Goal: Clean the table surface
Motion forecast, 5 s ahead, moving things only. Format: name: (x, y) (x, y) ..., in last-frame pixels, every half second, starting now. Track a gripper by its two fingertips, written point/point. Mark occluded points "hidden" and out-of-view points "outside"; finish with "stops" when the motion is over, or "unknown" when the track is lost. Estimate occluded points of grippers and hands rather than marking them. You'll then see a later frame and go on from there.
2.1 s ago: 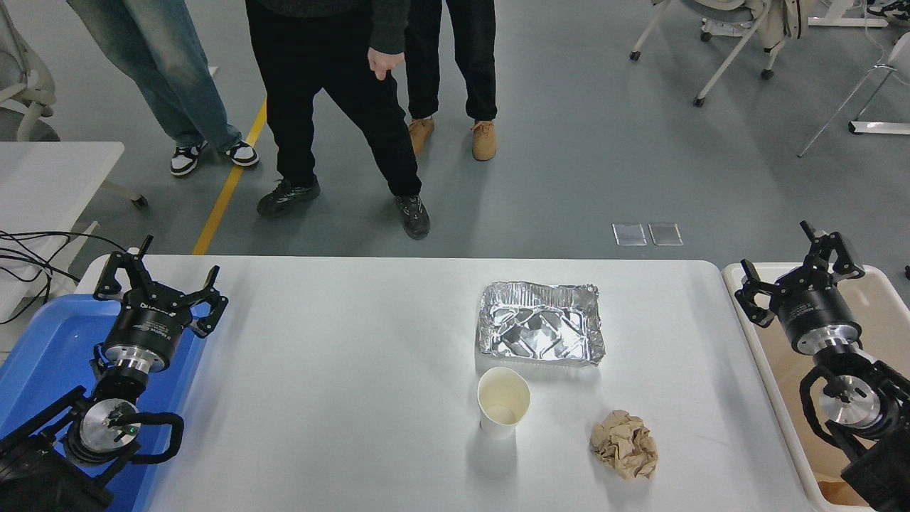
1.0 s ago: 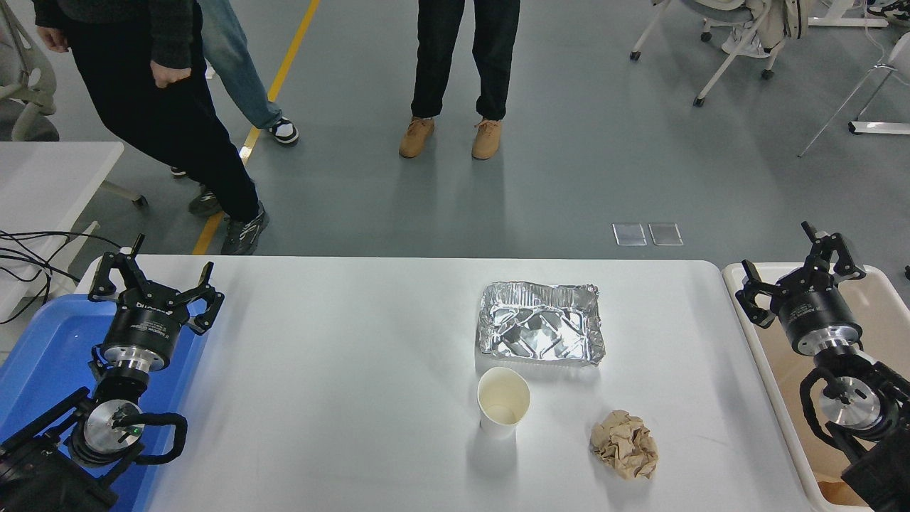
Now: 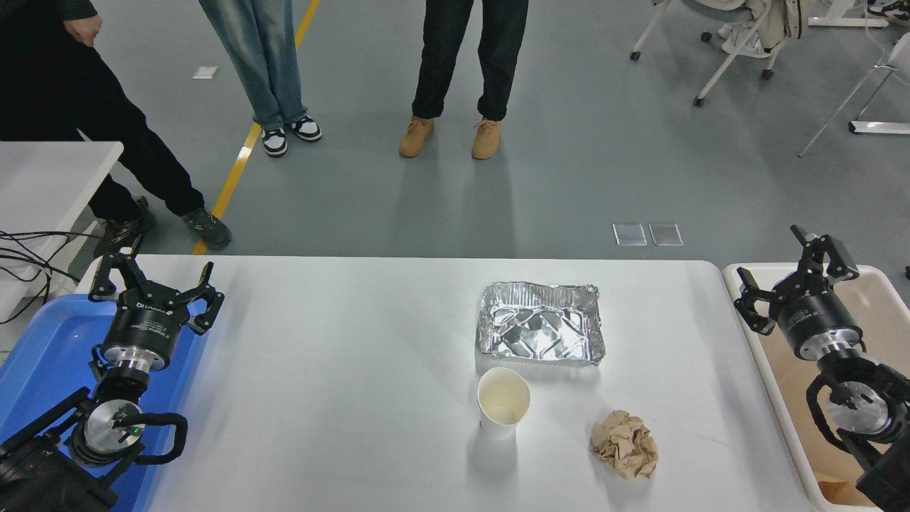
right gripper: (739, 269)/(793, 226) (735, 244)/(780, 193) (702, 280)/(706, 225) (667, 305)/(644, 267) (603, 322)/(573, 306) (530, 347)/(509, 342) (505, 366)/(485, 362) (515, 379)/(498, 376) (528, 397)/(512, 397) (515, 407)/(501, 408) (501, 407)/(488, 408)

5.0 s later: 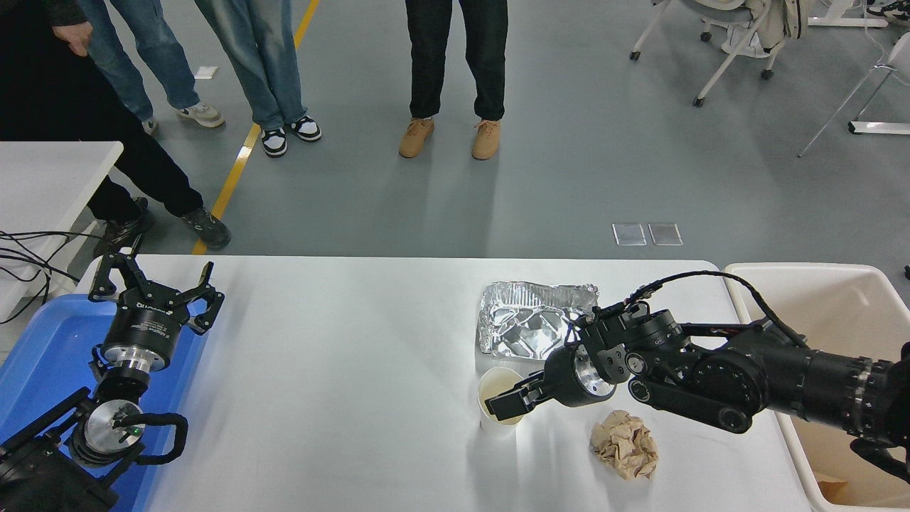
white paper cup: (502, 402) (502, 402) (502, 402) (502, 408) (497, 403) (494, 385) (516, 337) (566, 240) (647, 170) (712, 163) (780, 203)
right gripper: (500, 407)/(488, 408) (500, 408)/(488, 411) (500, 408)/(487, 411) (510, 413)/(495, 401) (512, 410)/(497, 394) (511, 393)/(495, 378) (537, 342)/(519, 330) (601, 245)/(581, 237) (696, 181)/(678, 171) (760, 179)/(746, 169) (822, 219)/(808, 209)

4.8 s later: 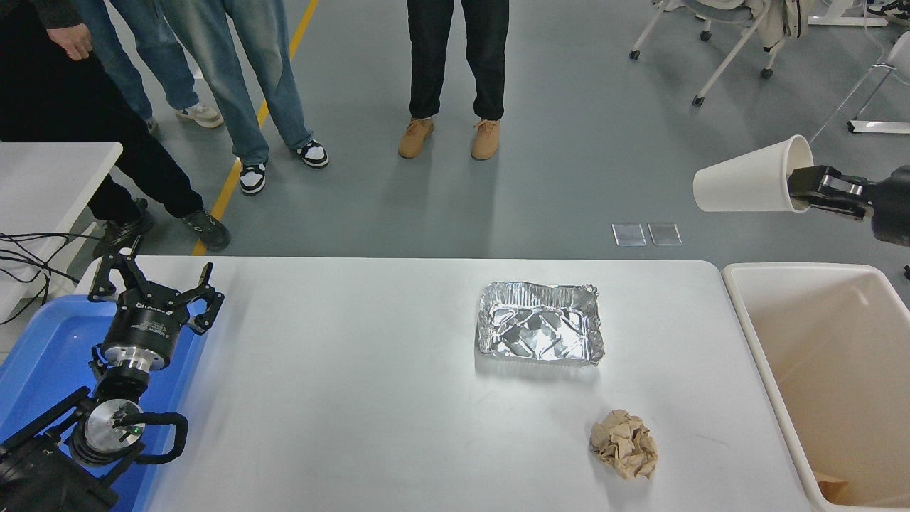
white paper cup: (756, 178) (819, 247) (862, 311) (867, 362) (869, 385) (862, 388) (862, 384) hidden hidden hidden hidden
right gripper: (803, 193)/(789, 183) (852, 261)/(839, 251) (880, 325)/(869, 315) (880, 377)/(870, 367) (873, 393)/(863, 381) (867, 395)/(857, 382) (867, 390)/(857, 377) (870, 378)/(858, 363) (887, 364)/(874, 343) (905, 354)/(901, 326) (876, 311)/(901, 268)

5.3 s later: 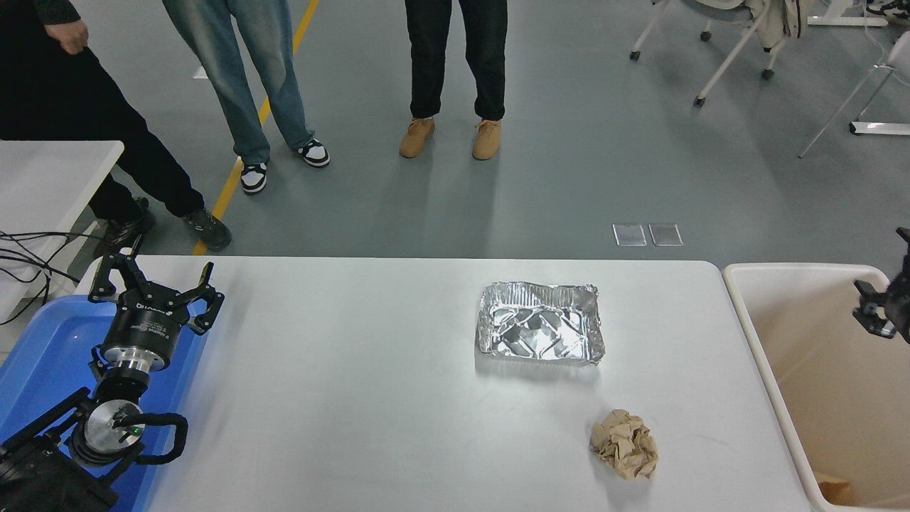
right gripper: (857, 283)/(900, 230) (731, 237)/(782, 190) (695, 245)/(750, 201) (697, 244)/(745, 196) (678, 234)/(706, 179) (634, 228)/(635, 170) (612, 246)/(585, 209) (606, 270)/(567, 250) (597, 292)/(565, 281) (587, 313)/(565, 306) (584, 324)/(567, 316)

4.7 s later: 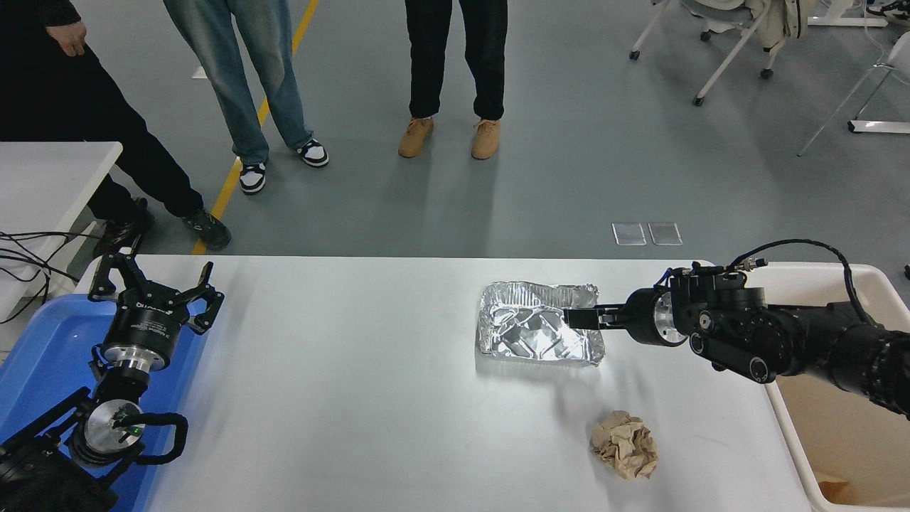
aluminum foil tray: (540, 323) (540, 323) (540, 323) (540, 323) (540, 323) (540, 323) (537, 320) (529, 315) (536, 280) (572, 224) (614, 176)
right gripper: (583, 323)/(564, 317) (584, 324)/(569, 316) (584, 333)/(570, 325) (583, 341)/(568, 334) (582, 346)/(569, 339) (585, 349)/(577, 342) (584, 348)/(579, 341) (577, 344)/(572, 337) (587, 306)/(579, 299) (629, 255)/(616, 247) (676, 211)/(661, 204)

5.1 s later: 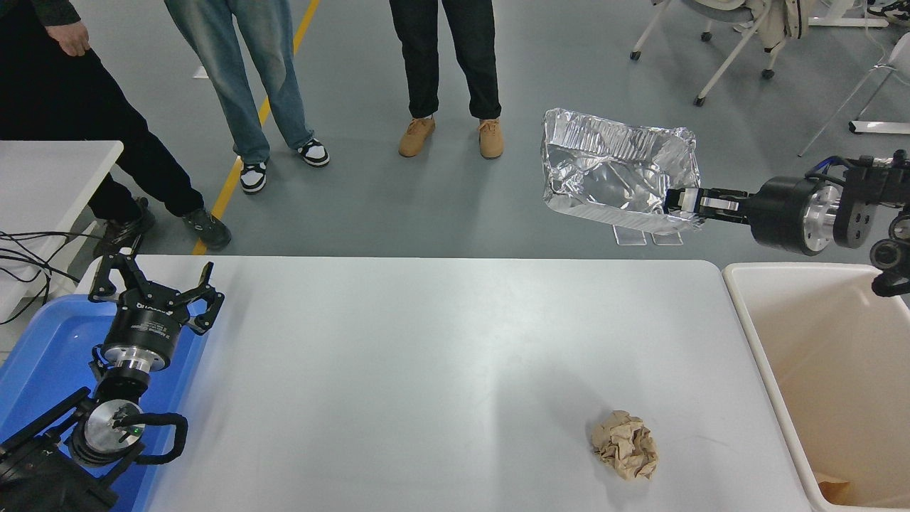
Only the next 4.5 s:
aluminum foil tray: (620, 172) (704, 160) (808, 165) (884, 196) (907, 273) (890, 322) (859, 352) (850, 362) (860, 372) (863, 377)
right gripper: (682, 208)/(667, 201) (765, 199)/(749, 190) (857, 209)/(842, 201) outside outside outside (898, 409)/(889, 400) (873, 414)/(865, 405) (877, 420)/(869, 411) (876, 422)/(867, 414)

